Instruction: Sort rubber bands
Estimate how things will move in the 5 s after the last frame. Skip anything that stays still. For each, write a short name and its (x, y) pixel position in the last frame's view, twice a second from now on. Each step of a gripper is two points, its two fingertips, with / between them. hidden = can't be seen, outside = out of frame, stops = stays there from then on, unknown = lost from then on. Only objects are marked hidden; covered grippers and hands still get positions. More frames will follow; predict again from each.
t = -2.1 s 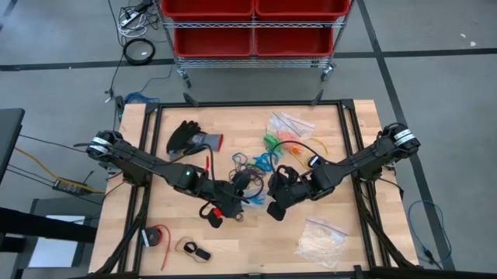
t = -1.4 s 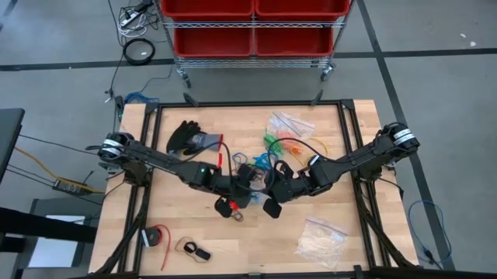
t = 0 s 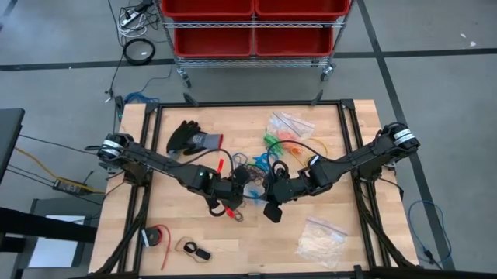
clear zip bag with blue rubber bands: (254, 191) (251, 200) (244, 204) (243, 198) (245, 195) (236, 183) (224, 190) (226, 188) (222, 191) (222, 201) (222, 208)
robot's left gripper: (239, 187)/(239, 188) (245, 199)/(245, 199) (234, 196)/(234, 196) (228, 190)/(228, 190) (220, 186)/(220, 186) (212, 178)/(212, 178) (198, 186)/(198, 186) (197, 187)/(197, 187) (198, 190)/(198, 190) (202, 199)/(202, 199) (202, 202)/(202, 202)
robot's right gripper: (260, 198)/(260, 198) (258, 189)/(258, 189) (245, 196)/(245, 196) (237, 196)/(239, 187) (245, 188)/(247, 177) (263, 177)/(267, 169) (263, 179)/(266, 172) (250, 195)/(252, 188) (242, 194)/(244, 187) (246, 191)/(247, 191) (236, 187)/(236, 187)

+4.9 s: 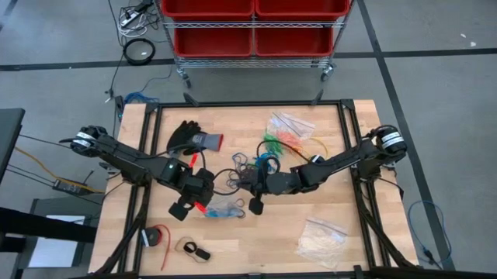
clear zip bag with blue rubber bands: (223, 208) (220, 208) (221, 208) (222, 207) (223, 205) (224, 205) (224, 205) (225, 205) (225, 205) (230, 205) (244, 206)
robot's left gripper: (201, 202)/(201, 202) (203, 203)/(203, 203) (204, 200)/(204, 200) (209, 198)/(209, 198) (208, 198)/(208, 198) (208, 198)/(208, 198) (208, 198)/(208, 198) (208, 198)/(208, 198) (208, 198)/(208, 198) (211, 198)/(211, 199) (233, 203)/(233, 204)
robot's right gripper: (239, 185)/(239, 185) (219, 194)/(219, 194) (226, 199)/(226, 199) (227, 197)/(227, 196) (231, 197)/(232, 188) (270, 184)/(273, 176) (271, 171)/(275, 166) (267, 170)/(270, 167) (268, 170)/(268, 170) (269, 166)/(269, 166) (280, 166)/(280, 166)

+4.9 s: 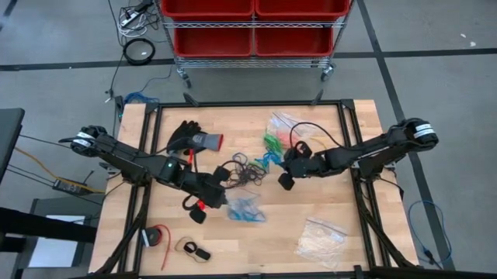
clear zip bag with blue rubber bands: (245, 207) (241, 202) (238, 198) (234, 193) (229, 190) stops
blue rubber band: (270, 159) (271, 160) (271, 161) (272, 164) (275, 177) (277, 182) (279, 184) (277, 184) hidden (276, 184) hidden
gray-blue rubber band: (271, 160) (272, 161) (272, 162) (274, 166) (281, 183) (281, 186) (280, 186) (277, 186) hidden (277, 186) hidden
robot's left gripper: (228, 202)/(227, 203) (249, 202)/(249, 203) (240, 192)/(240, 193) (217, 188)/(216, 189) stops
robot's right gripper: (280, 165)/(280, 165) (281, 167)/(281, 167) (281, 170)/(281, 170) (279, 170)/(279, 169) (269, 171)/(275, 161) (276, 176)/(281, 168) (289, 187)/(293, 180) (285, 186)/(285, 185) (274, 176)/(274, 176) (238, 166)/(238, 166) (227, 178)/(227, 178)

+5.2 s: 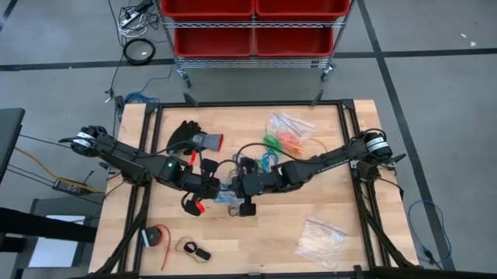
blue rubber band: hidden hidden hidden (276, 184) (276, 183) (276, 182) hidden (241, 177) (235, 179) (233, 184) (231, 190)
robot's right gripper: (229, 186)/(229, 186) (233, 185)/(233, 185) (235, 183)/(236, 174) (266, 185)/(268, 177) (275, 193)/(278, 187) (277, 190)/(277, 190) (270, 185)/(270, 185) (245, 184)/(245, 184) (232, 185)/(232, 185) (230, 185)/(230, 185) (232, 200)/(232, 200)

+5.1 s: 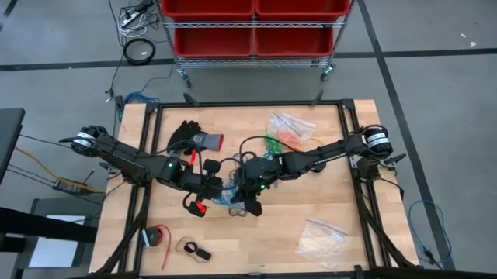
clear zip bag with blue rubber bands: (230, 196) (232, 195) (235, 196) (236, 196) (235, 197) (233, 197) (234, 197) (231, 196) (227, 191) (229, 190) (223, 189)
robot's left gripper: (220, 191)/(219, 192) (223, 192)/(223, 192) (224, 192)/(223, 192) (224, 192)/(224, 192) (224, 192)/(224, 192) (224, 191)/(224, 192) (224, 191)/(224, 192) (222, 191)/(222, 192) (209, 185)/(209, 186) (211, 185)/(211, 185) (208, 181)/(207, 182)
robot's right gripper: (232, 203)/(232, 203) (231, 200)/(231, 200) (231, 198)/(231, 198) (230, 189)/(230, 189) (232, 183)/(232, 183) (233, 189)/(233, 186) (239, 196)/(240, 189) (256, 190)/(258, 182) (274, 189)/(277, 181) (274, 182)/(277, 175) (268, 179)/(271, 175)

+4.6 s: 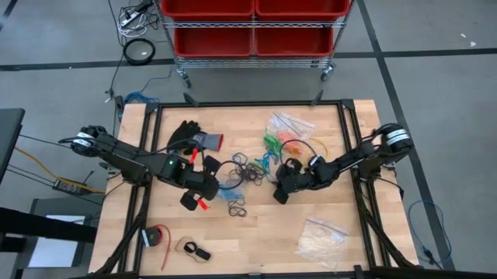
clear zip bag with blue rubber bands: (230, 190) (221, 189) (219, 189) (223, 189) (226, 189) (230, 191) (230, 193) (231, 199) (234, 200) (243, 202) (252, 202)
blue rubber band: (228, 192) (219, 192) (217, 191) (220, 190) (223, 190) (228, 191) (228, 195) (227, 203) (233, 202) (242, 205) (251, 206)
robot's left gripper: (214, 185)/(213, 186) (205, 181)/(205, 181) (199, 182)/(199, 182) (203, 177)/(203, 177) (213, 181)/(213, 181) (217, 181)/(217, 182) (221, 184)/(220, 184) (227, 191)/(226, 191) (227, 191)/(226, 191) (231, 193)/(231, 193) (251, 200)/(250, 200)
robot's right gripper: (273, 182)/(277, 176) (269, 178)/(271, 176) (261, 174)/(261, 174) (231, 189)/(231, 189) (227, 194)/(227, 194) (228, 201)/(228, 201) (233, 192)/(233, 192) (238, 186)/(238, 186) (238, 197)/(239, 189) (251, 202)/(252, 193) (269, 190)/(272, 182)

